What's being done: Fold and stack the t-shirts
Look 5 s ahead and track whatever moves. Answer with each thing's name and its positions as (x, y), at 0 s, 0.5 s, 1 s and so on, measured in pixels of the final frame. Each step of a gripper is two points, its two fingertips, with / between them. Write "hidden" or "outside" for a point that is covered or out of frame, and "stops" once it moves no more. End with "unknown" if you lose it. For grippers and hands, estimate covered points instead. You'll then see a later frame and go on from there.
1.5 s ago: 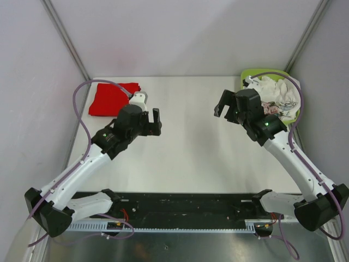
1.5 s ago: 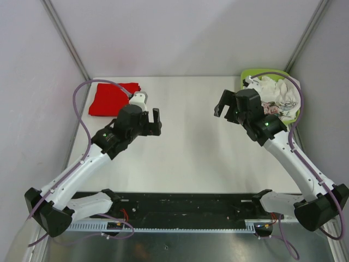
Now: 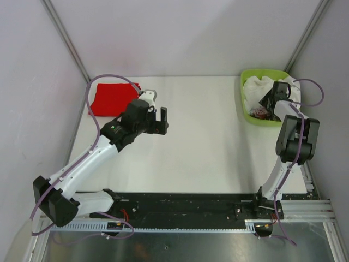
white t-shirt with floral print: (270, 98) (268, 99) (266, 97) (257, 92) (224, 107) (206, 141) (207, 144) (209, 143) (210, 142) stops
robot's left gripper: (149, 122)/(167, 125) (149, 122)/(168, 125) (149, 122)/(167, 125) (147, 121)/(166, 123) (141, 117)/(161, 119) (141, 131)/(160, 132) (145, 137)/(163, 138) (140, 136)/(157, 133) (137, 137)/(155, 135) (138, 138)/(155, 135) (146, 140)/(162, 137)
robot's right gripper: (266, 105)/(278, 116) (271, 107)/(272, 108) (278, 86)/(278, 86) (285, 39)/(285, 39) (249, 45)/(249, 45) (216, 108)/(221, 109) (214, 111)/(231, 115) (184, 149)/(192, 148) (174, 167)/(181, 166) (174, 175)/(180, 173) (185, 164)/(185, 164)

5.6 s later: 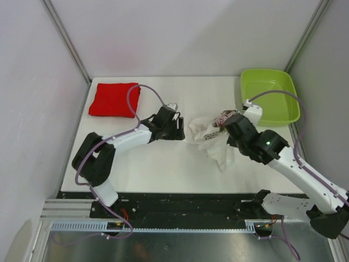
white t-shirt with floral print: (216, 137) (224, 136) (221, 136) (212, 133) (206, 131) (203, 129) (198, 117) (185, 121) (183, 123) (151, 124) (171, 135)
robot's left gripper: (172, 137)/(184, 137) (181, 135)/(189, 136) (171, 131)/(171, 131) (141, 118)/(141, 118) (117, 114)/(117, 114) (128, 111)/(128, 111) (83, 108)/(83, 108) (59, 78)/(59, 78) (31, 86)/(31, 86) (25, 66)/(25, 66) (133, 72)/(133, 72)
robot's right gripper: (233, 136)/(233, 136) (254, 127)/(254, 127) (259, 114)/(259, 114) (263, 105)/(263, 105) (272, 91)/(272, 91) (256, 97)/(256, 97) (292, 82)/(292, 82) (316, 70)/(316, 70) (299, 73)/(299, 73) (282, 72)/(282, 72) (235, 93)/(235, 93)

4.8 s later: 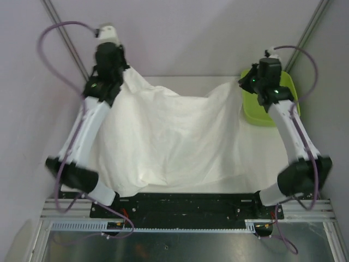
white t-shirt with floral print: (168, 135) (179, 135) (179, 134) (178, 135) (178, 135) (178, 135) (178, 133) (178, 130) stops
robot's left gripper: (117, 55)/(117, 55) (140, 74)/(140, 74) (141, 73)/(143, 72) (132, 80)/(145, 77) (135, 120)/(143, 118) (128, 135)/(133, 133) (131, 140)/(132, 140) (132, 121)/(132, 121) (124, 119)/(134, 115) (137, 162)/(142, 160) (141, 169)/(146, 168)
robot's right gripper: (241, 81)/(241, 81) (234, 90)/(234, 90) (234, 84)/(239, 86) (229, 88)/(240, 92) (230, 116)/(239, 120) (226, 139)/(234, 142) (227, 141)/(235, 144) (227, 133)/(228, 133) (227, 125)/(237, 129) (232, 131)/(243, 135) (233, 141)/(244, 146)

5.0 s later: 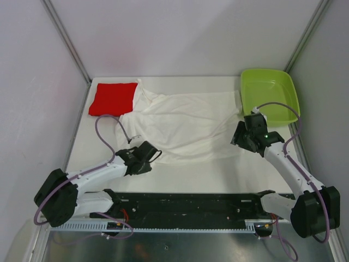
white t-shirt with floral print: (178, 128) (178, 128) (180, 125) (180, 123) stops
robot's left gripper: (142, 169)/(147, 168) (145, 169)/(147, 169) (138, 145)/(138, 145) (136, 120)/(136, 120) (132, 117)/(132, 117) (127, 113)/(127, 113) (128, 113)/(128, 113) (129, 113)/(129, 113) (129, 113)/(129, 113) (129, 114)/(129, 114) (125, 123)/(125, 123)
robot's right gripper: (233, 142)/(244, 146) (232, 145)/(244, 149) (232, 149)/(244, 153) (233, 151)/(243, 155) (238, 149)/(238, 149) (233, 136)/(233, 136) (238, 125)/(244, 128) (238, 142)/(243, 144) (238, 142)/(241, 144) (238, 144)/(239, 144) (247, 143)/(247, 143)

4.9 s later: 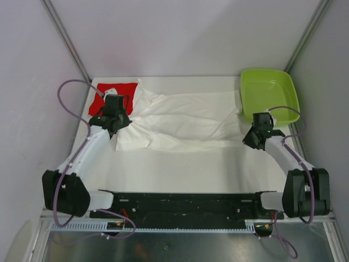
white t-shirt with floral print: (179, 122) (182, 125) (184, 129) (185, 131) (185, 132) (185, 132) (184, 131) (183, 129) stops
robot's left gripper: (125, 121)/(125, 121) (120, 146)/(120, 146) (119, 154)/(119, 154) (120, 164)/(120, 164) (119, 169)/(119, 169) (122, 170)/(122, 170) (123, 148)/(123, 148) (125, 134)/(125, 134) (126, 129)/(126, 129) stops
robot's right gripper: (246, 143)/(246, 143) (251, 154)/(251, 154) (252, 169)/(252, 169) (258, 171)/(258, 171) (262, 171)/(262, 171) (266, 168)/(266, 168) (260, 159)/(260, 159) (255, 146)/(255, 146) (256, 142)/(256, 142) (253, 138)/(253, 138) (251, 137)/(251, 137)

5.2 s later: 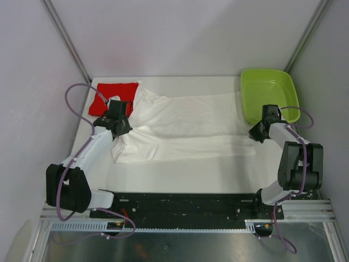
robot's left gripper: (125, 130)/(125, 130) (129, 123)/(129, 123) (131, 123)/(131, 123) (121, 122)/(134, 117) (114, 146)/(119, 143) (117, 154)/(122, 151) (120, 153)/(120, 153) (120, 147)/(120, 147) (114, 144)/(119, 142) (113, 158)/(116, 155) (114, 162)/(119, 158)
robot's right gripper: (251, 137)/(251, 137) (251, 137)/(251, 137) (250, 136)/(252, 138) (251, 129)/(258, 137) (245, 147)/(252, 154) (244, 148)/(250, 155) (244, 149)/(250, 156) (245, 153)/(251, 160) (249, 152)/(254, 159) (252, 151)/(254, 155) (253, 151)/(253, 152)

